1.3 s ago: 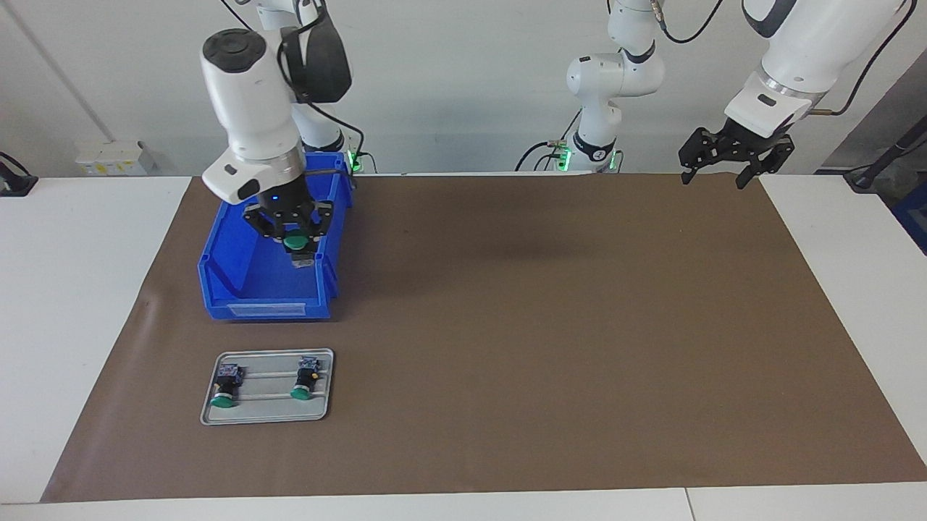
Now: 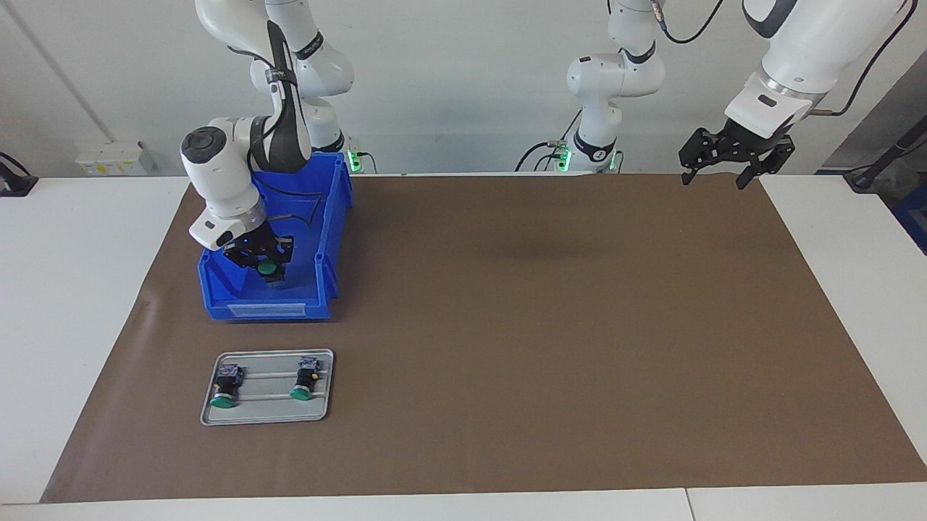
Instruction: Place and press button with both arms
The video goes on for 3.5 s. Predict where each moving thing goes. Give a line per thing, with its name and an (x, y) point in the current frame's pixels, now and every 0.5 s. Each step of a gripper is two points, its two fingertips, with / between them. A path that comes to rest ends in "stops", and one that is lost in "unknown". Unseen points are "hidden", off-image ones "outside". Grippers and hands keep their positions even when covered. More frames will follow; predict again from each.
robot's right gripper: (264, 274)/(282, 272) (263, 281)/(285, 279) (234, 264)/(278, 261) (198, 233)/(248, 230) (142, 173)/(198, 174) (141, 170)/(196, 173) (159, 175)/(214, 178) (162, 182)/(216, 185)

